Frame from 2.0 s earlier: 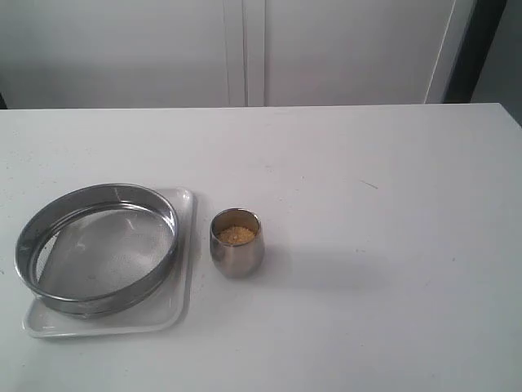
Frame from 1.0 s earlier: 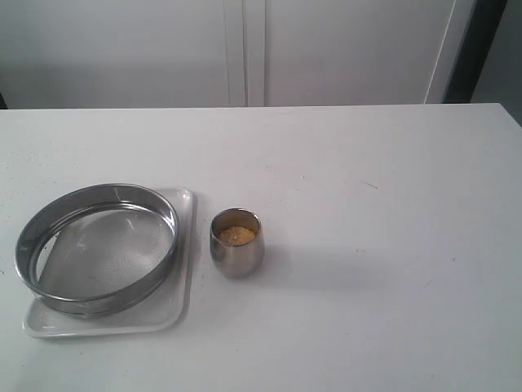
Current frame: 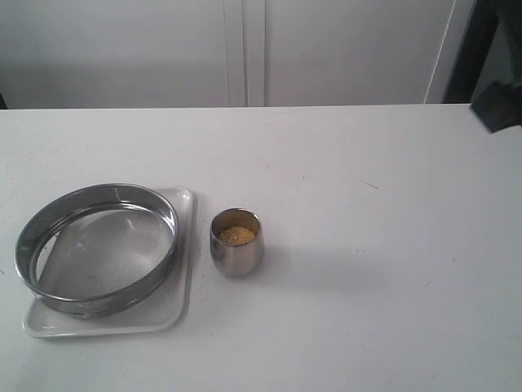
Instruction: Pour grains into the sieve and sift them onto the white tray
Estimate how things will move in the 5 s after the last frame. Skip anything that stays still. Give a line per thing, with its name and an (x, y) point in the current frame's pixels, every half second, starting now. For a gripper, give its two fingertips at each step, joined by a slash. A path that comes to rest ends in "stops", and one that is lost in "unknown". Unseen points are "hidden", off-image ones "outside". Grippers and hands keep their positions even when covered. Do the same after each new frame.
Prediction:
robot's right gripper: outside (374, 77)/(374, 77) (285, 129)/(285, 129) (226, 205)/(251, 170) (206, 234)/(243, 178) (209, 245)/(248, 195) (210, 260)/(247, 213) (209, 260)/(245, 214) (210, 258)/(245, 215) (210, 258)/(245, 215) (212, 267)/(246, 224)

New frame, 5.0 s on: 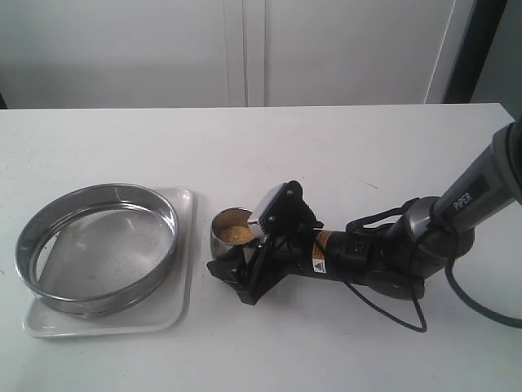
small steel cup: (237, 243) (237, 241) (239, 239) (247, 222) (244, 199) (233, 185) (198, 166) (147, 143) (132, 134) (124, 149) (122, 171)
yellow and white grains: (237, 237) (237, 235) (239, 234) (248, 217) (245, 196) (235, 183) (201, 163) (152, 139) (135, 126) hidden hidden
robot's right gripper: (212, 267)/(246, 224) (212, 260)/(242, 224) (214, 260)/(243, 224) (221, 240)/(252, 205) (217, 222)/(249, 185) (212, 207)/(247, 169) (162, 201)/(200, 156) (114, 167)/(158, 119) (112, 157)/(153, 110) (116, 170)/(143, 115) (123, 199)/(136, 141)

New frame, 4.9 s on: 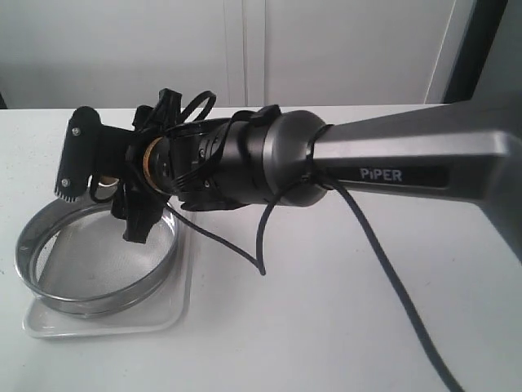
small steel cup: (122, 171) (121, 170) (130, 186) (135, 196) (132, 194) (128, 192) (138, 199) (141, 194) (139, 189) (141, 184) (135, 186)
robot's right gripper: (123, 193)/(139, 136) (122, 195)/(126, 137) (134, 214)/(124, 159) (148, 220)/(129, 169) (152, 211)/(126, 164) (145, 209)/(113, 164) (159, 217)/(121, 180) (164, 205)/(123, 171) (159, 201)/(115, 169) (160, 195)/(113, 165) (158, 192)/(105, 172)

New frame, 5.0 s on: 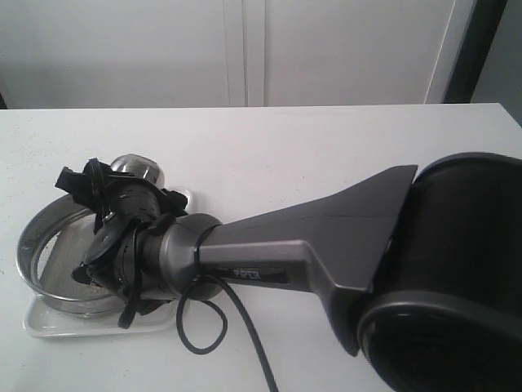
small steel cup: (135, 186) (126, 181) (115, 178) (104, 179) (102, 190) (109, 216) (164, 200) (250, 157) (317, 119) (355, 113) (377, 147)
robot's right gripper: (158, 192)/(105, 172) (147, 189)/(90, 172) (132, 191)/(78, 163) (103, 202)/(79, 144) (110, 220)/(87, 151) (108, 262)/(81, 182) (135, 234)/(151, 158) (214, 181)/(255, 145) (286, 127)/(333, 113) (329, 120)/(382, 111) (343, 157)/(394, 152)

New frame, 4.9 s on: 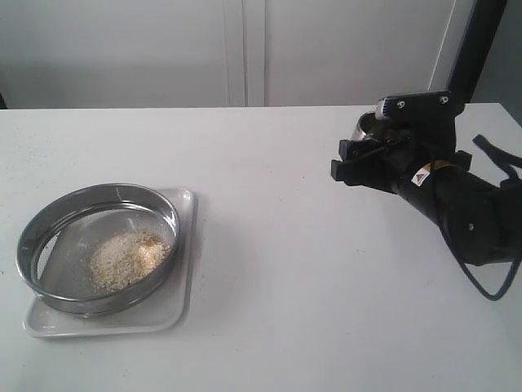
small steel cup: (378, 142) (374, 168) (371, 180) (369, 193) (365, 202) stops
robot's right gripper: (343, 149)/(395, 144) (341, 171)/(390, 166) (340, 180)/(388, 175) (339, 195)/(387, 190) (335, 203)/(381, 195) (334, 205)/(380, 197) (331, 188)/(386, 180) (334, 152)/(392, 145) (365, 140)/(371, 139) (370, 168)/(370, 168) (385, 201)/(385, 201)

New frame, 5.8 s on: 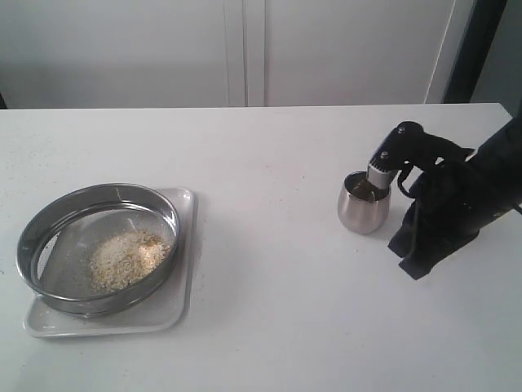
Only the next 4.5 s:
robot's right gripper: (398, 249)/(398, 249) (444, 165)/(444, 165) (494, 140)/(494, 140) (489, 186)/(489, 186) (501, 186)/(501, 186) (509, 216)/(509, 216) (510, 220)/(510, 220) stops

